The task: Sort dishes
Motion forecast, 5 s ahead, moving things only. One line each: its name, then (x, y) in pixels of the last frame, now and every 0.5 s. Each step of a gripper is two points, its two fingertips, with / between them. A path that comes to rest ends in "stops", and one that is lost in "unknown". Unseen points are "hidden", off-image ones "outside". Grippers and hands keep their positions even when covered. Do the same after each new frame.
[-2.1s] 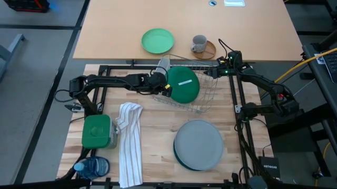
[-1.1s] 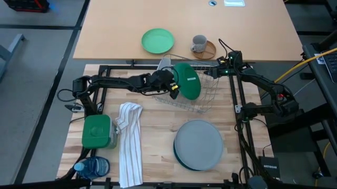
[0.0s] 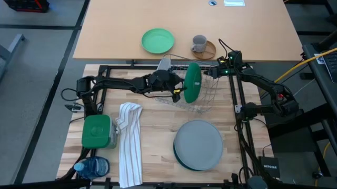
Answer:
wire dish rack: (186, 84) (185, 84) (185, 84) (185, 84) (185, 84) (185, 84) (182, 83) (179, 83) (176, 83) stops
clear plastic container: (163, 74) (162, 74) (162, 74) (162, 74) (162, 74) (161, 74) (159, 74) (155, 75) (152, 76) stops
robot's left gripper: (186, 81)/(188, 88) (187, 84)/(188, 91) stops
robot's right gripper: (204, 73)/(205, 72) (204, 73)/(204, 73) (210, 70)/(211, 70) (225, 76)/(227, 76) (224, 77)/(226, 77) (219, 78)/(222, 78) (213, 76)/(215, 76) (208, 73)/(210, 73) stops

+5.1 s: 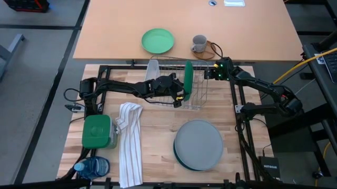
robot's left gripper: (187, 86)/(189, 93) (186, 86)/(188, 94) (185, 89)/(187, 96) (186, 89)/(187, 96) (184, 91)/(185, 98) (180, 92)/(182, 99) (175, 98)/(176, 105) (174, 120)/(171, 127) (178, 136)/(173, 141) (180, 141)/(175, 145) (180, 140)/(175, 142)
robot's right gripper: (207, 73)/(209, 73) (207, 73)/(209, 73) (207, 73)/(209, 73) (207, 73)/(209, 74) (207, 73)/(209, 74) (207, 74)/(209, 74) (207, 74)/(209, 74) (210, 73)/(212, 73) (211, 80)/(213, 79) (215, 87)/(217, 87) (216, 88)/(218, 88)

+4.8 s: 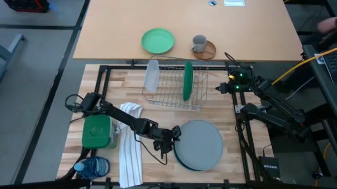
large gray plate: (199, 145) (198, 140) (201, 135) (205, 131) (209, 115) (202, 89) (200, 83) (198, 82) stops
robot's left gripper: (180, 140)/(175, 143) (178, 142)/(177, 143) (182, 145)/(182, 145) (185, 146)/(185, 146) (192, 132)/(192, 132) (194, 104)/(194, 104) (194, 91)/(194, 91) stops
robot's right gripper: (216, 89)/(218, 88) (216, 88)/(218, 88) (216, 87)/(218, 87) (219, 80)/(220, 79) (226, 75)/(228, 74) (230, 72)/(232, 72) stops

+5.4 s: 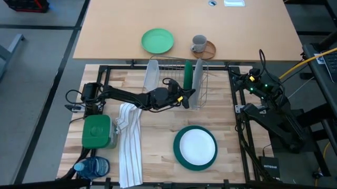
large gray plate: (196, 84) (196, 84) (196, 84) (198, 84) (203, 83) stops
robot's left gripper: (195, 89)/(195, 89) (194, 88)/(195, 88) (194, 88)/(195, 88) (194, 87)/(195, 88) (194, 88)/(196, 90) (198, 121)/(198, 125) (186, 142)/(185, 146) (181, 145)/(177, 151) (184, 147)/(181, 152) stops
robot's right gripper: (230, 73)/(232, 73) (230, 73)/(232, 73) (230, 73)/(232, 73) (230, 73)/(232, 73) (229, 77)/(231, 76) (228, 82)/(230, 82) (226, 90)/(228, 90) (226, 93)/(227, 92) (227, 92)/(229, 92) stops

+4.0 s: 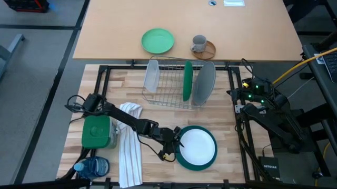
small white plate: (197, 147) (197, 146) (196, 145) (196, 144) (194, 141) (193, 138) (194, 134) (194, 131) stops
dark teal plate: (195, 148) (195, 148) (195, 148) (195, 147) (195, 146) (194, 144) (195, 141) (196, 137) stops
robot's left gripper: (184, 147)/(181, 152) (183, 150)/(180, 155) (183, 149)/(181, 153) (181, 151)/(181, 152) (181, 152)/(181, 152) (182, 150)/(182, 150) (183, 147)/(183, 147) (184, 143)/(183, 144) stops
robot's right gripper: (227, 92)/(229, 92) (228, 91)/(229, 91) (228, 91)/(230, 91) (227, 92)/(229, 92) (224, 100)/(225, 100) (224, 103)/(226, 103) (222, 91)/(222, 91) (219, 81)/(218, 81) (206, 101)/(205, 100) (208, 113)/(209, 112) (208, 119)/(210, 118)

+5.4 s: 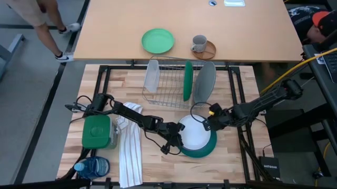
small white plate: (193, 132) (193, 131) (193, 131) (193, 131) (193, 131) (194, 132) (195, 135) (195, 137) (194, 138) (190, 139) (186, 139)
robot's left gripper: (183, 144)/(183, 144) (182, 143)/(182, 143) (182, 143)/(182, 143) (182, 143)/(182, 143) (182, 143)/(182, 144) (184, 145)/(184, 146) (188, 148)/(185, 151) (188, 146)/(186, 150) (187, 147)/(186, 149) (185, 153)/(185, 153) (184, 153)/(184, 154)
robot's right gripper: (206, 121)/(208, 120) (206, 120)/(208, 119) (209, 120)/(211, 119) (206, 121)/(208, 120) (206, 123)/(208, 122) (207, 126)/(208, 126) (206, 126)/(206, 126) (208, 126)/(208, 126) (207, 129)/(207, 129) (206, 129)/(207, 128) (206, 118)/(206, 117)

